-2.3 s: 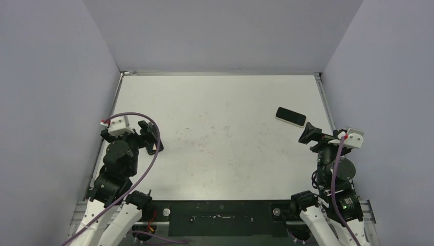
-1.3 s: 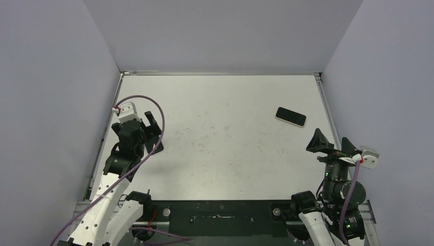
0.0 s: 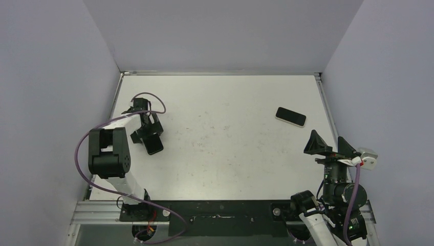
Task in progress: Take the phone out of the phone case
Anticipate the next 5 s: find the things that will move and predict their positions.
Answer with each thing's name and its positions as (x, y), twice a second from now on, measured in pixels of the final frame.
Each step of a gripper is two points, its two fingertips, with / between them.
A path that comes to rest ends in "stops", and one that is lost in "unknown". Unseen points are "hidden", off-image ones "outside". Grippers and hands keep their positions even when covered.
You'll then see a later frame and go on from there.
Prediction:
black phone: (153, 142) (153, 142) (163, 143) (184, 146) (201, 147) (208, 147) (210, 147) (213, 144) (221, 138) (225, 136) (222, 133)
black phone case: (153, 142) (153, 142) (163, 143) (184, 146) (201, 147) (208, 147) (210, 147) (213, 144) (221, 138) (225, 136) (222, 133)
robot's left gripper: (142, 142)/(158, 135) (145, 140)/(159, 135) (156, 140)/(169, 136) (180, 146)/(192, 141) (197, 146)/(207, 142) (204, 146)/(213, 141) (207, 146)/(216, 142) (206, 143)/(215, 140) (201, 130)/(213, 132) (212, 132)/(219, 138) (219, 126)/(222, 132)
robot's right gripper: (314, 129)/(338, 135) (314, 130)/(338, 135) (291, 126)/(314, 127) (261, 134)/(279, 132) (237, 148)/(250, 148) (215, 158)/(229, 156) (207, 154)/(217, 151) (212, 150)/(214, 149) (225, 142)/(227, 142) (229, 138)/(230, 138) (227, 138)/(227, 137)

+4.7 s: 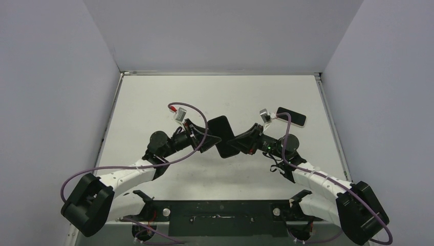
black phone: (224, 137) (221, 129) (216, 125) (210, 123) (205, 119) (203, 120) (203, 120) (203, 121) (205, 122) stops
black phone case: (224, 137) (221, 129) (216, 125) (210, 123) (205, 119) (203, 120) (203, 120) (203, 121) (205, 122) stops
robot's left gripper: (216, 132)/(221, 137) (220, 123)/(221, 126) (217, 119)/(217, 120) (211, 118)/(211, 118) (203, 113)/(203, 112) (201, 116)/(201, 115) (202, 116)/(202, 116) (202, 116)/(202, 115) (205, 116)/(205, 115) (205, 117)/(205, 116) (209, 117)/(209, 117)
robot's right gripper: (228, 141)/(228, 140) (225, 134)/(225, 133) (221, 129)/(221, 128) (216, 131)/(218, 127) (212, 139)/(214, 135) (210, 139)/(211, 136) (210, 139)/(210, 138) (209, 139)/(210, 138) (209, 143)/(209, 143) (222, 143)/(224, 137) (221, 149)/(224, 136)

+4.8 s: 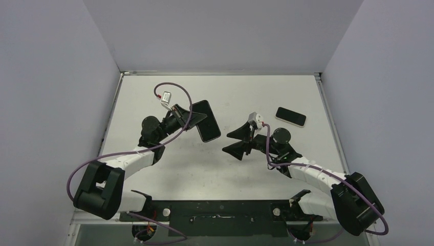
black phone: (206, 121) (208, 124) (208, 125) (209, 125) (209, 126) (210, 131) (210, 131) (209, 127) (211, 128) stops
black phone case: (206, 121) (208, 124) (208, 125) (209, 125) (209, 126) (210, 131) (210, 131) (209, 127) (211, 128) stops
robot's left gripper: (206, 115)/(206, 115) (210, 119)/(210, 119) (211, 120)/(211, 119) (211, 120)/(211, 119) (212, 120)/(212, 120) (213, 125)/(213, 125) (213, 126)/(213, 125) (212, 121)/(213, 121) (215, 123)/(215, 123) (220, 127)/(220, 127) (215, 124)/(215, 124)
robot's right gripper: (223, 148)/(226, 136) (219, 147)/(220, 135) (217, 147)/(217, 138) (216, 146)/(216, 140) (216, 147)/(216, 144) (215, 152)/(215, 148) (214, 153)/(214, 151) (219, 149)/(219, 140) (218, 149)/(218, 142) (220, 148)/(220, 148) (223, 138)/(226, 131)

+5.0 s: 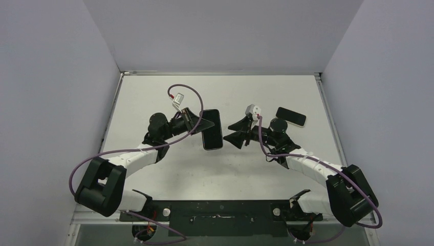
black phone: (212, 129) (207, 122) (205, 124) (205, 123) (205, 123) (205, 123) (205, 122) (207, 122) (210, 123) (212, 122) (213, 119)
black phone case: (212, 129) (207, 122) (205, 124) (205, 123) (205, 123) (205, 123) (205, 122) (207, 122) (210, 123) (212, 122) (213, 119)
robot's left gripper: (214, 123)/(214, 123) (207, 116)/(207, 115) (206, 117)/(206, 117) (206, 116)/(206, 116) (206, 116)/(206, 116) (206, 116)/(206, 116) (206, 115)/(206, 114) (211, 116)/(211, 116) (214, 116)/(214, 116) (217, 115)/(217, 115) (218, 122)/(220, 124)
robot's right gripper: (224, 137)/(227, 129) (219, 142)/(224, 137) (216, 138)/(221, 136) (216, 140)/(220, 138) (215, 140)/(220, 138) (215, 139)/(219, 137) (216, 136)/(220, 134) (215, 138)/(218, 136) (213, 141)/(215, 139) (216, 135)/(216, 135) (218, 131)/(218, 131)

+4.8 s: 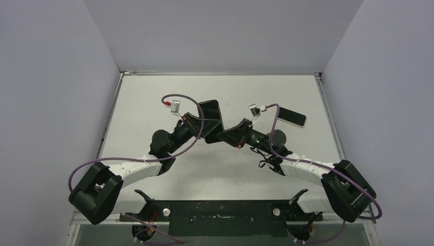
black phone: (211, 122) (217, 115) (221, 111) (221, 111) (221, 111) (220, 111) (220, 110) (216, 116) (215, 119) (220, 122) (228, 127)
black phone case: (211, 122) (217, 115) (221, 111) (221, 111) (221, 111) (220, 111) (220, 110) (216, 116) (215, 119) (209, 114) (202, 106)
robot's left gripper: (219, 119)/(220, 120) (208, 122)/(212, 124) (206, 128)/(211, 131) (210, 132)/(214, 134) (212, 132)/(216, 135) (214, 131)/(217, 134) (215, 130)/(217, 132) (214, 125)/(216, 128) (215, 125)/(215, 125) (208, 114)/(208, 114) (197, 107)/(198, 106)
robot's right gripper: (216, 134)/(216, 134) (222, 126)/(222, 126) (225, 124)/(225, 124) (225, 124)/(225, 124) (225, 125)/(225, 125) (224, 126)/(224, 126) (223, 125)/(223, 125) (219, 132)/(219, 132) (218, 134)/(218, 134) (219, 141)/(219, 141) (231, 140)/(232, 140)

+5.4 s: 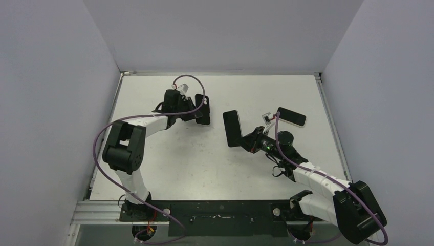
black phone: (233, 128) (234, 130) (234, 130) (232, 131) (224, 120) (218, 113) (215, 112) (215, 114) (215, 115) (214, 115) (212, 114)
black phone case: (202, 109) (201, 115) (199, 118) stops
robot's left gripper: (201, 114)/(201, 114) (199, 121)/(200, 120) (190, 123)/(197, 120) (186, 125)/(196, 122) (169, 111)/(186, 109) (155, 123)/(176, 124) (150, 123)/(172, 125) (150, 124)/(173, 126) stops
robot's right gripper: (236, 140)/(237, 140) (237, 141)/(238, 141) (237, 142)/(238, 141) (236, 143)/(236, 143) (226, 129)/(226, 130) (219, 119)/(220, 119) (217, 120)/(218, 120) (215, 122)/(218, 123) (219, 119)/(226, 120) (219, 118)/(223, 118) (214, 119)/(217, 119)

